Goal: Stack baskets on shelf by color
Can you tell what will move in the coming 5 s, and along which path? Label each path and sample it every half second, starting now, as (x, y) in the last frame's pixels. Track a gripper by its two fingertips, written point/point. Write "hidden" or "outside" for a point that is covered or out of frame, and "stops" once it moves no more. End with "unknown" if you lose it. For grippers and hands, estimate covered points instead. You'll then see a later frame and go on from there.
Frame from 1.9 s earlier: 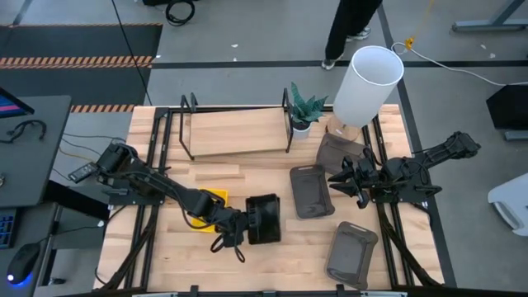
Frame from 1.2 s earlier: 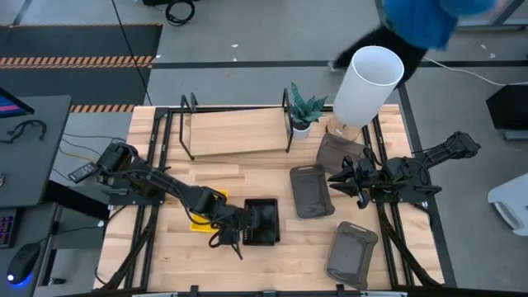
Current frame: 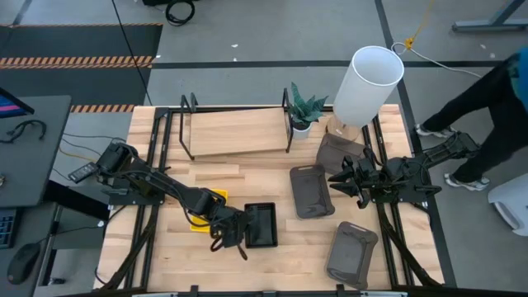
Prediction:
yellow plastic basket: (209, 210) (209, 210) (209, 210) (209, 210) (209, 210) (209, 210) (209, 210) (208, 209) (208, 204) (212, 183) (212, 163)
robot's left gripper: (252, 229)/(245, 231) (249, 220)/(247, 224) (220, 226)/(219, 228) (206, 232)/(205, 236) (204, 223)/(204, 232) (208, 224)/(207, 236) (208, 225)/(208, 234) (209, 230)/(209, 230) (208, 225)/(208, 226) (212, 200)/(212, 201) (211, 182)/(211, 183)

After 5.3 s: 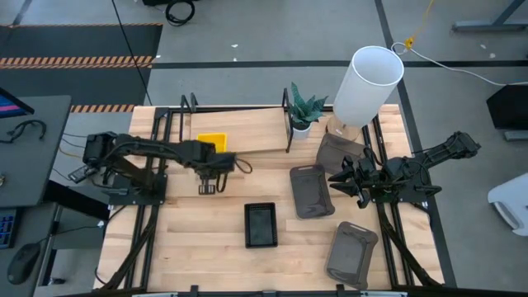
yellow plastic basket: (212, 153) (208, 134) (205, 131) (205, 133) (205, 135) (205, 138) (205, 136) (205, 134) (205, 133) (202, 128) (201, 126)
robot's left gripper: (212, 173)/(212, 173) (209, 152)/(209, 153) (206, 147)/(207, 148) (200, 145)/(201, 154) (211, 152)/(211, 163) (210, 151)/(210, 163) (206, 144)/(207, 153) (206, 144)/(207, 152) (208, 145)/(209, 152) (204, 135)/(205, 142) (207, 141)/(208, 147)

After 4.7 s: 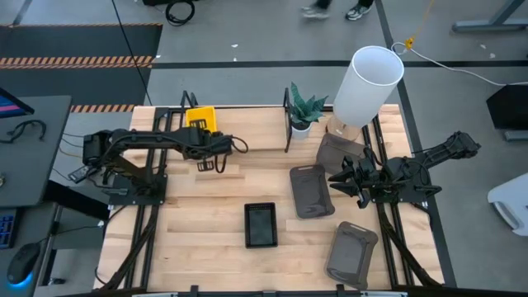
robot's left gripper: (204, 139)/(205, 146) (209, 142)/(210, 147) (208, 149)/(208, 153) (215, 136)/(215, 140) (208, 134)/(210, 144) (206, 142)/(207, 149) (208, 136)/(209, 148) (232, 161)/(232, 173) (245, 194)/(246, 205) (260, 211)/(259, 221) (266, 240)/(265, 252)

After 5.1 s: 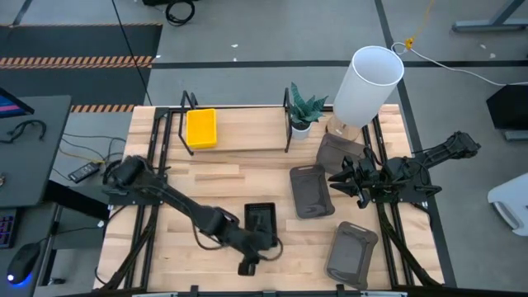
black plastic basket: (261, 225) (261, 225) (261, 224) (261, 221) (259, 204) (248, 169) (237, 143) (230, 127) stops
black plastic basket: (261, 225) (261, 225) (261, 224) (261, 221) (259, 204) (248, 169) (237, 143) (230, 128) stops
robot's left gripper: (268, 244)/(267, 258) (267, 245)/(265, 259) (265, 240)/(264, 253) (260, 239)/(259, 248) (255, 227)/(255, 228) (249, 190)/(249, 191) (233, 157)/(233, 158) (231, 145)/(231, 146) (234, 146)/(235, 147) (229, 147)/(229, 148) (228, 142)/(229, 149)

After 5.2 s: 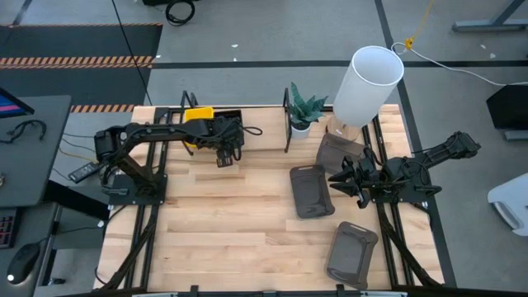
robot's left gripper: (227, 140)/(229, 149) (234, 151)/(236, 162) (231, 169)/(232, 177) (214, 169)/(214, 175) (207, 170)/(207, 176) (201, 167)/(202, 172) stops
robot's right gripper: (330, 185)/(328, 180) (330, 185)/(328, 180) (330, 185)/(328, 180) (330, 182)/(328, 177) (328, 179)/(326, 175) (320, 162)/(323, 159) (317, 152)/(322, 149) (315, 149)/(325, 148) (315, 147)/(321, 146) (320, 148)/(321, 148) (321, 150)/(322, 150)

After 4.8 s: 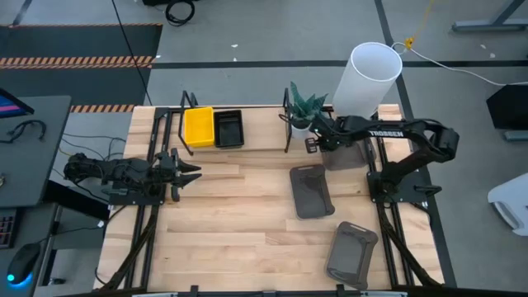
gray plastic basket: (344, 150) (343, 153) (337, 152) (324, 161) (311, 175) (305, 184) (314, 185) stops
robot's right gripper: (321, 148)/(321, 148) (323, 150)/(323, 150) (317, 148)/(317, 148) (309, 164)/(309, 163) (312, 199)/(312, 199) (306, 218)/(306, 217) (310, 219)/(310, 218) stops

